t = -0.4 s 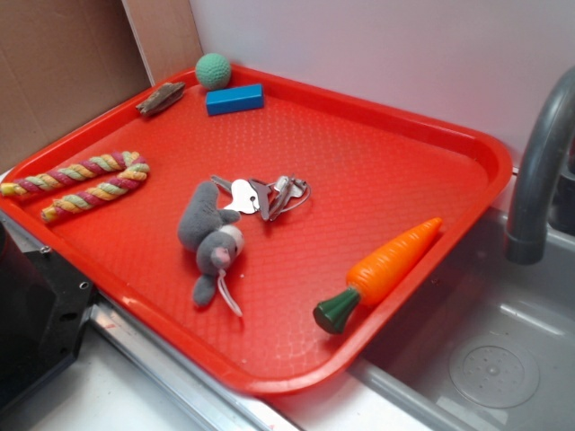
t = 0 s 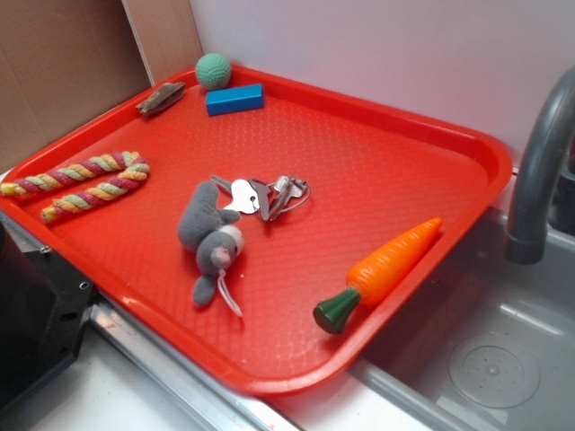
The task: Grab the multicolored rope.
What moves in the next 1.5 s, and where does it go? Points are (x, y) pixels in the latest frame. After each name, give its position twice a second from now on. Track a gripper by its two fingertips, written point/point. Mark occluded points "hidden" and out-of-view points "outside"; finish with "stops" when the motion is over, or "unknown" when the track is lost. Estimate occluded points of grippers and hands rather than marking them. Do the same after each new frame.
robot's right gripper: outside (20, 56)/(87, 59) (63, 128)/(130, 131) (98, 184)/(154, 187)

